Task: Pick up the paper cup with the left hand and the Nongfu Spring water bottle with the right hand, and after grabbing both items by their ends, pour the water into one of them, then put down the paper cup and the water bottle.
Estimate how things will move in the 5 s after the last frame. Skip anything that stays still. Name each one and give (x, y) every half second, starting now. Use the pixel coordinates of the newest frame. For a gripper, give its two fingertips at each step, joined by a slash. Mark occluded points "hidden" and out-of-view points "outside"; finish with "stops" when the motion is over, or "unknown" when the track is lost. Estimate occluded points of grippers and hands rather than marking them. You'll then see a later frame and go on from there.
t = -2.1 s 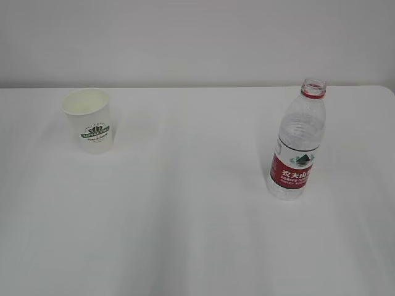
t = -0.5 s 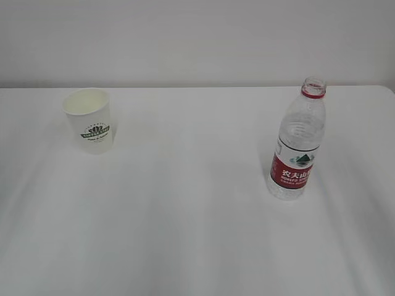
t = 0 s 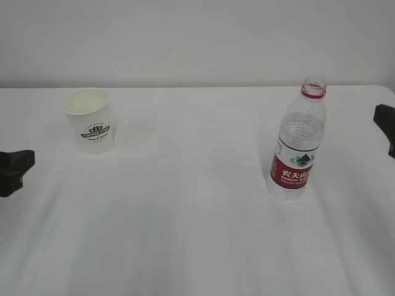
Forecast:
robot's left gripper: outside/(28, 155) (0, 173)/(32, 177) (8, 184)/(39, 191) (15, 175)/(45, 183) (19, 170)/(49, 178) (19, 181)/(58, 188) stops
robot's right gripper: (378, 115)/outside (354, 163)/(390, 154) (333, 188)/(365, 175) (324, 194)/(354, 176) (316, 204)/(345, 186) (312, 204)/(345, 188) (309, 190)/(344, 175) (300, 178)/(333, 164) (289, 173)/(320, 157) (282, 169)/(311, 154) (278, 153)/(307, 139)

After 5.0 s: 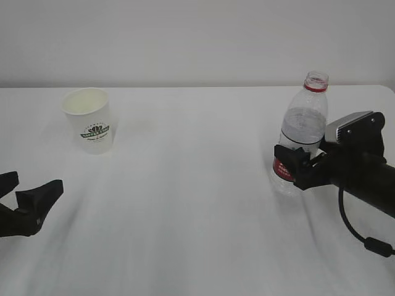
clear water bottle with red label: (301, 134) (301, 134) (301, 133) (302, 120) (303, 109) (304, 103) (305, 98) stops
robot's left gripper: (20, 180)/(58, 186) (20, 180)/(58, 186) (21, 180)/(56, 186) (22, 180)/(55, 186) (23, 180)/(55, 186) (25, 180)/(57, 187) (28, 155)/(61, 160) (42, 152)/(75, 157) (55, 136)/(90, 141) (67, 143)/(100, 146) (74, 138)/(106, 141)
robot's right gripper: (278, 152)/(307, 138) (270, 150)/(296, 137) (270, 151)/(291, 140) (267, 153)/(286, 141) (271, 128)/(291, 113) (274, 118)/(294, 103) (272, 121)/(291, 106) (270, 124)/(289, 107) stops

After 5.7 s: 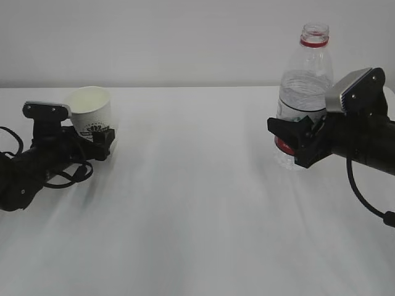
white paper cup: (90, 119) (90, 118) (90, 118) (85, 122) (81, 126) (72, 136) (71, 148) (84, 160) (94, 173) (111, 175) (139, 171)
clear water bottle with red label: (302, 100) (302, 100) (302, 100) (302, 102) (302, 103) (301, 105) (298, 110) (294, 114) (292, 117) (291, 119) (290, 120)
robot's left gripper: (81, 131)/(112, 134) (87, 124)/(117, 126) (90, 124)/(115, 126) (92, 129)/(116, 133) (86, 128)/(112, 134) (75, 144)/(101, 151) (77, 150)/(102, 161) (102, 161)/(122, 179) (114, 175)/(130, 197) (131, 181)/(146, 208) (156, 167)/(171, 194)
robot's right gripper: (270, 124)/(289, 108) (270, 124)/(289, 108) (270, 124)/(289, 108) (271, 127)/(290, 111) (271, 128)/(290, 111) (270, 129)/(289, 112) (266, 136)/(284, 119) (263, 141)/(280, 122) (261, 145)/(277, 126) stops

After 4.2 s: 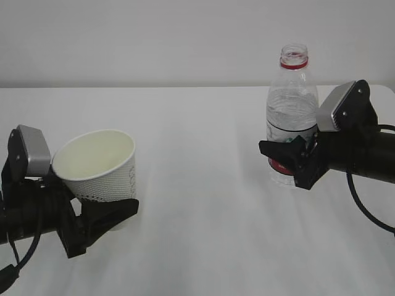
white paper cup: (98, 178) (123, 173) (154, 172) (175, 180) (179, 186) (184, 191) (186, 193) (187, 193) (187, 195) stops
clear water bottle with red label: (291, 118) (291, 120) (290, 120) (290, 120) (290, 120) (290, 121) (287, 117) (275, 115) (257, 118) (249, 118) (247, 117)
robot's left gripper: (117, 178)/(133, 202) (142, 173)/(157, 200) (171, 175)/(185, 202) (188, 181)/(202, 208) (187, 189)/(201, 215) (194, 195)/(208, 223) (194, 195)/(208, 223) (198, 196)/(210, 225) stops
robot's right gripper: (261, 146)/(276, 126) (260, 148)/(275, 127) (260, 148)/(275, 128) (260, 148)/(275, 128) (260, 148)/(275, 128) (261, 149)/(275, 129) (260, 144)/(274, 122) (246, 142)/(258, 118) (237, 146)/(247, 119) (233, 147)/(242, 118) (232, 144)/(240, 114)

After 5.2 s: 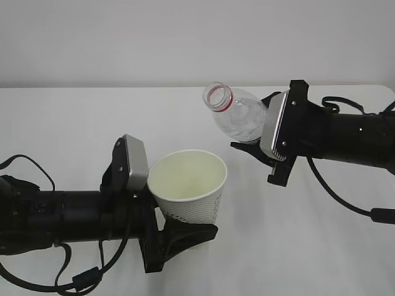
white paper cup: (188, 197) (189, 203) (190, 203) (190, 205) (191, 208) stops
clear water bottle with red label: (246, 117) (246, 121) (244, 121) (243, 125) (242, 124) (242, 120) (242, 118) (242, 117) stops
robot's left gripper: (200, 198)/(212, 228) (203, 204)/(213, 237) (203, 204)/(213, 236) (205, 207)/(214, 239) (205, 207)/(214, 239) (206, 211)/(214, 244) (207, 213)/(214, 248) (207, 213)/(213, 249) (207, 211)/(213, 247) stops
robot's right gripper: (233, 143)/(240, 113) (234, 143)/(239, 112) (232, 140)/(236, 108) (233, 139)/(235, 108) (232, 132)/(234, 100) (231, 126)/(233, 94) (230, 121)/(232, 89) (231, 117)/(233, 86) (231, 112)/(233, 80) stops

